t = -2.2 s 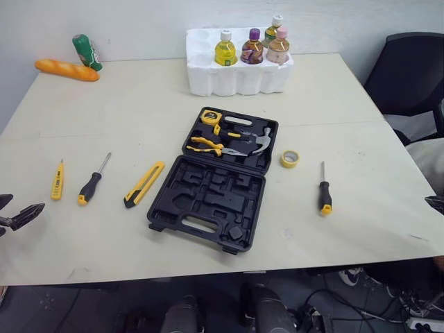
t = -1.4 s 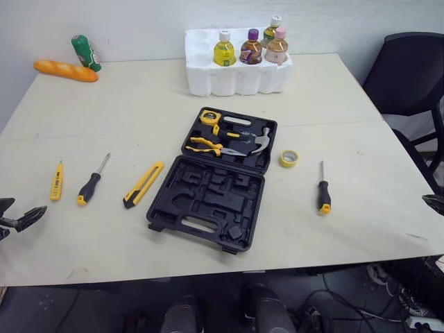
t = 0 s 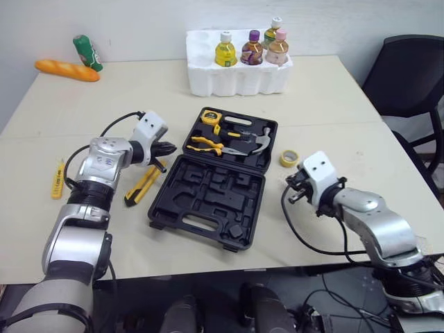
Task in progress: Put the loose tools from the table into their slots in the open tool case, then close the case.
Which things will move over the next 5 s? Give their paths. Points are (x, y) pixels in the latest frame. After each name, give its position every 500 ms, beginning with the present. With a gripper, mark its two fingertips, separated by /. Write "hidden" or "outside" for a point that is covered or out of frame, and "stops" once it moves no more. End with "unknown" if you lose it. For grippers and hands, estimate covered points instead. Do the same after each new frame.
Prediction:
black tool case: (216, 180) (219, 183) (224, 190) (224, 194) (225, 194) (225, 194) (227, 194) (232, 194) (232, 194) (233, 194) (236, 194)
black and yellow screwdriver: hidden (93, 181) (91, 182) (89, 182) (90, 182) (91, 182) (93, 181) (109, 147) (166, 155) (219, 185) (227, 185)
black and yellow screwdriver: hidden hidden (322, 189) (320, 189) (320, 189) (320, 189) (323, 189) (328, 191) (330, 192) (330, 193) (334, 194)
yellow voltage tester pen: (58, 180) (58, 181) (55, 182) (54, 183) (54, 182) (55, 182) (56, 182) (67, 173) (66, 174) (67, 174) (72, 172)
yellow utility knife: (145, 184) (145, 184) (144, 185) hidden hidden (139, 184) (141, 183) (146, 181) (147, 180) (149, 180) (153, 179)
yellow tape roll: (289, 158) (289, 158) hidden (285, 158) (285, 159) (286, 159) (288, 159) (295, 161) (296, 161) (296, 161) (300, 161)
left gripper: (175, 146)/(176, 148) (181, 158)/(182, 162) (178, 174)/(179, 177) (155, 185)/(160, 189) (111, 188)/(126, 193) (66, 191)/(91, 196) (78, 187)/(100, 191) (106, 148)/(116, 156) (161, 153)/(161, 162) (211, 180)/(206, 189) (219, 182)/(215, 192)
right gripper: (286, 180)/(289, 178) (274, 177)/(277, 174) (268, 176)/(270, 173) (281, 179)/(286, 173) (316, 182)/(329, 169) (352, 185)/(371, 165) (292, 192)/(305, 154) (248, 188)/(256, 145) (260, 197)/(272, 160) (275, 215)/(294, 182) (281, 217)/(303, 188)

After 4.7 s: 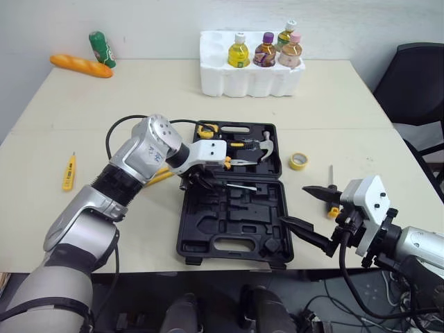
black and yellow screwdriver: (224, 185) (228, 186) (223, 184) (223, 184) (224, 186) (224, 187) (221, 187) (219, 187) (216, 187) (214, 187) (212, 187)
black and yellow screwdriver: (332, 194) (335, 195) (333, 194) (333, 194) (333, 195) (333, 196) (331, 195) (331, 194) (329, 193) (326, 191) (336, 181)
yellow voltage tester pen: (70, 173) (73, 171) (71, 171) (71, 172) (74, 172) (76, 173) (72, 175) (71, 176) (68, 177) (65, 179) (62, 180)
yellow utility knife: (151, 180) (154, 178) (153, 178) hidden hidden hidden (151, 180) (151, 180) (148, 181) hidden (143, 183)
left gripper: (215, 180)/(212, 189) (221, 183)/(217, 194) (230, 166)/(231, 185) (229, 177)/(230, 185) (230, 182)/(230, 186) (212, 185)/(215, 189) (119, 193)/(138, 198) (49, 204)/(79, 205) (119, 186)/(140, 200) (223, 173)/(225, 210) (239, 159)/(242, 192)
right gripper: (279, 219)/(302, 188) (282, 216)/(303, 188) (280, 216)/(302, 187) (282, 214)/(304, 186) (283, 212)/(305, 185) (296, 209)/(320, 184) (355, 198)/(388, 185) (391, 197)/(427, 189) (352, 203)/(385, 196) (311, 206)/(334, 203) (330, 189)/(342, 186)

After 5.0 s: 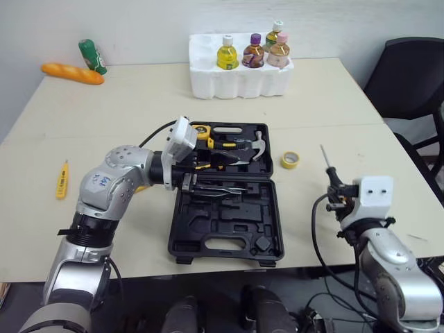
black and yellow screwdriver: (336, 181) (262, 179) (240, 195) (239, 198) stops
left gripper: (239, 159)/(242, 192) (171, 181)/(177, 209) (154, 183)/(162, 210) (155, 178)/(164, 205) (160, 174)/(170, 202) (161, 176)/(171, 203) (153, 177)/(165, 202) (102, 188)/(119, 203) (0, 216)/(11, 225) (7, 202)/(36, 205) (39, 186)/(70, 187)
right gripper: (330, 189)/(342, 186) (269, 187)/(275, 177) (251, 201)/(254, 190) (251, 206)/(255, 190) (246, 210)/(249, 178) (230, 198)/(231, 192) (244, 197)/(247, 191) (307, 184)/(320, 174) (383, 189)/(411, 175) (368, 187)/(393, 169) (296, 180)/(304, 142)

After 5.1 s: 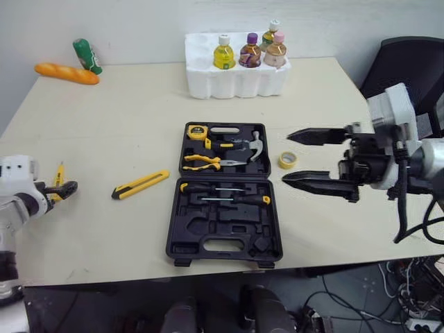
black tool case: (225, 194) (225, 194) (228, 194) (230, 194) (232, 194) stops
black and yellow screwdriver: (210, 188) (210, 188) (213, 187) (215, 187) (217, 187) (219, 187) (219, 187) (221, 187) stops
black and yellow screwdriver: (238, 200) (238, 199) (241, 199) (243, 200) (245, 200) stops
yellow voltage tester pen: (58, 183) (71, 177) (70, 173) (160, 194) (203, 205) (211, 203) (212, 204) (214, 206) (217, 205) (217, 199) (217, 203)
yellow utility knife: (140, 185) (141, 185) (144, 182) hidden (150, 180) stops
yellow tape roll: (287, 160) (287, 160) (290, 161) (293, 161) (296, 162) stops
left gripper: (46, 183)/(76, 184) (67, 182)/(76, 184) (64, 176)/(76, 179) (152, 191)/(154, 200) (194, 199)/(193, 209) (203, 197)/(202, 207) (206, 198)/(205, 208) (209, 200)/(207, 210) (212, 199)/(210, 209) (211, 193)/(210, 203) (215, 192)/(212, 206)
right gripper: (282, 179)/(287, 137) (263, 199)/(265, 158) (270, 198)/(273, 158) (294, 216)/(303, 179) (304, 227)/(321, 193) (303, 231)/(325, 199) (302, 229)/(325, 198) (298, 230)/(320, 198) (298, 232)/(320, 200) stops

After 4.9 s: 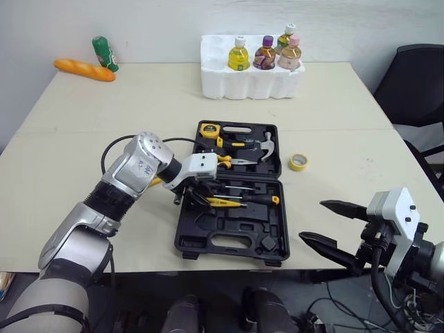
yellow utility knife: (152, 180) (153, 179) (154, 179) (154, 179) (153, 179) (155, 180) hidden (151, 182) (151, 181) (152, 179) (164, 183)
left gripper: (212, 195)/(210, 206) (228, 180)/(221, 207) (221, 201)/(220, 207) (223, 198)/(221, 204) (224, 196)/(223, 200) (223, 192)/(222, 199) (182, 177)/(189, 189) (63, 187)/(88, 190) (108, 178)/(127, 190) (140, 173)/(152, 188) (158, 178)/(163, 191)
right gripper: (298, 234)/(320, 202) (295, 232)/(315, 200) (297, 232)/(316, 200) (297, 233)/(316, 201) (298, 234)/(316, 203) (304, 230)/(325, 200) (341, 210)/(369, 188) (385, 206)/(416, 189) (348, 213)/(366, 183) (324, 217)/(336, 180) (321, 224)/(339, 190)

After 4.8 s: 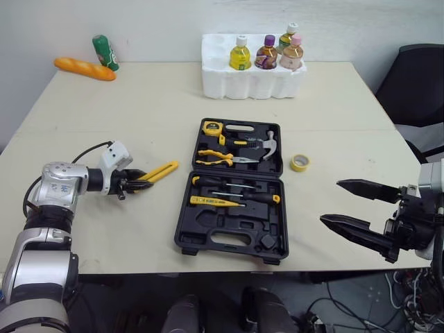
black tool case: (235, 190) (235, 190) (234, 190) (235, 189) (237, 189) (234, 190) (232, 190) (230, 190) (227, 189) (224, 189) (223, 189)
black and yellow screwdriver: (222, 183) (222, 183) (221, 183) (222, 183) (223, 183) (221, 183) (219, 184) (217, 184) (214, 184) (211, 184) (210, 184)
black and yellow screwdriver: (248, 197) (248, 197) (248, 196) (248, 197) (250, 197) (248, 197) (246, 197) (243, 197) (241, 196) stops
yellow voltage tester pen: (216, 202) (215, 202) (215, 202) (216, 202) (217, 202) (215, 202) (213, 203) (211, 203) (208, 203) stops
yellow utility knife: (153, 176) (181, 193) (210, 210) (228, 221) (230, 221) (228, 221) (227, 221) (226, 221) (223, 221) stops
yellow tape roll: (300, 163) (299, 163) (299, 162) (299, 163) (300, 164) (298, 163) (296, 163) (294, 162) (288, 162) (282, 161) (280, 161)
left gripper: (146, 173)/(153, 184) (175, 184)/(177, 201) (205, 194)/(201, 218) (225, 207)/(220, 228) (234, 222)/(232, 228) (201, 203)/(205, 213) (168, 183)/(178, 198) (135, 164)/(151, 183) (164, 150)/(179, 175) (193, 137)/(207, 166) (200, 134)/(214, 165)
right gripper: (320, 218)/(336, 182) (323, 234)/(342, 201) (327, 250)/(348, 219) (329, 260)/(351, 230) (328, 262)/(350, 232) (339, 233)/(362, 204) (350, 204)/(374, 176) (361, 176)/(386, 148) (327, 170)/(343, 150) (293, 165)/(300, 152) (283, 166)/(287, 154)

